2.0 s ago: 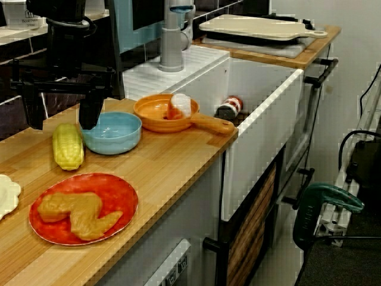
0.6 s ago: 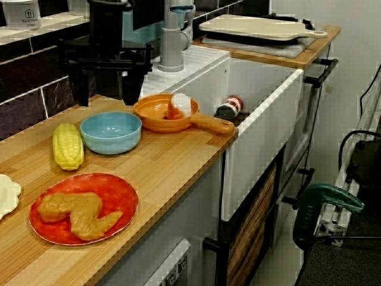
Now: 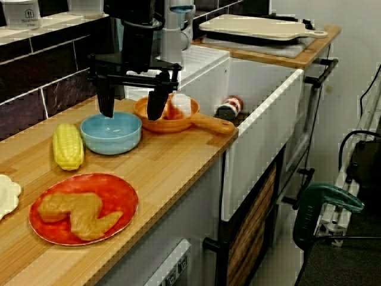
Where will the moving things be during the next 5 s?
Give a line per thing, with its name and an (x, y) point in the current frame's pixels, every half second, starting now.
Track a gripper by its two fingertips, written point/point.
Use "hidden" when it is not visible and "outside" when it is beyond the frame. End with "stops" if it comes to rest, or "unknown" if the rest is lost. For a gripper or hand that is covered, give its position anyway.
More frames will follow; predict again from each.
light blue bowl: (111, 133) (111, 133) (111, 133) (111, 133) (108, 135) (103, 133) (95, 114) (101, 93) (116, 71) (144, 65) (172, 59)
yellow corn cob: (68, 147) (68, 147) (68, 147) (68, 147) (65, 147) (60, 148) (52, 150) (48, 151) stops
black robot gripper: (108, 117)/(153, 120) (105, 118)/(149, 121) (104, 122)/(148, 126) (107, 132)/(151, 135) (114, 137)/(146, 142) (120, 137)/(138, 144) (117, 119)/(130, 123) (124, 100)/(134, 103) (137, 80)/(146, 83) (162, 75)/(171, 78) (188, 70)/(196, 73)

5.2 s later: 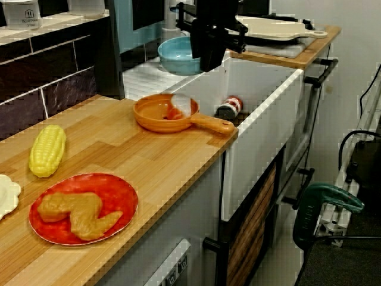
light blue bowl: (183, 56) (196, 50) (210, 43) hidden hidden hidden hidden hidden hidden hidden hidden
black robot gripper: (198, 68)/(206, 71) (210, 61)/(218, 65) (223, 55)/(231, 58) (217, 48)/(233, 55) (198, 41)/(227, 54) (181, 62)/(214, 74) (161, 76)/(196, 87) (138, 81)/(174, 91) (118, 91)/(154, 102) (111, 108)/(139, 117) (113, 129)/(126, 133)

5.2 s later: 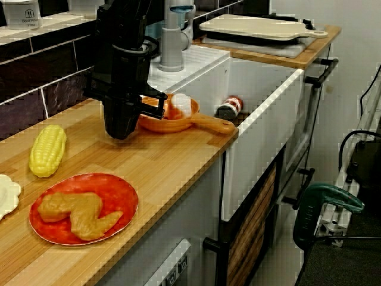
orange frying pan: (176, 115) (178, 113) (182, 116) (187, 124) (193, 132) stops
black robot gripper: (114, 137)/(121, 139) (130, 137)/(137, 140) (144, 133)/(150, 136) (152, 123)/(158, 124) (160, 112)/(166, 113) (129, 115)/(144, 122) (98, 119)/(122, 132) (70, 122)/(102, 139) (57, 126)/(93, 139) (43, 130)/(85, 140) (36, 137)/(79, 144)

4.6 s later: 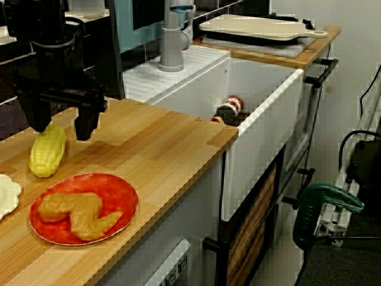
yellow corn cob: (48, 151) (48, 151) (48, 151) (49, 151) (48, 151) (46, 152) (51, 151) (65, 149) (78, 144) (91, 139) (107, 131)
black robot gripper: (40, 131)/(83, 140) (35, 139)/(78, 145) (31, 145)/(75, 150) (28, 149)/(72, 153) (27, 152)/(69, 155) (27, 154)/(65, 157) (33, 154)/(68, 157) (47, 151)/(81, 154) (60, 146)/(94, 150) (74, 140)/(107, 144) (90, 133)/(122, 137)

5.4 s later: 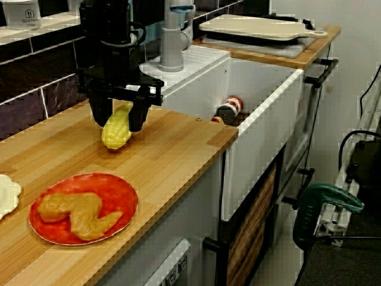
yellow corn cob: (119, 126) (136, 117) (145, 116) (149, 118) (150, 121) (151, 122) (151, 122) (151, 122) (151, 122) (153, 120) (163, 114)
black robot gripper: (104, 126)/(135, 131) (121, 117)/(150, 123) (130, 116)/(159, 122) (129, 113)/(161, 120) (123, 111)/(159, 118) (116, 111)/(154, 119) (107, 115)/(142, 124) (98, 125)/(124, 131) (106, 135)/(121, 139) (115, 141)/(123, 143) (133, 134)/(140, 135)

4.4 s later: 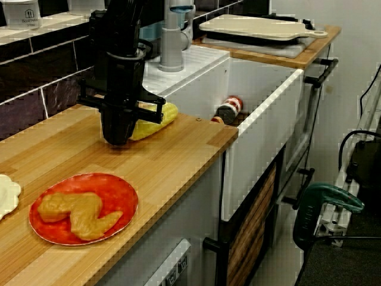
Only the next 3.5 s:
yellow corn cob: (151, 122) (161, 115) (172, 108) hidden hidden hidden hidden hidden
black robot gripper: (111, 143)/(119, 145) (129, 135)/(137, 137) (147, 128)/(154, 129) (159, 120)/(166, 121) (168, 113)/(174, 114) (153, 114)/(170, 115) (138, 115)/(166, 116) (123, 116)/(162, 118)

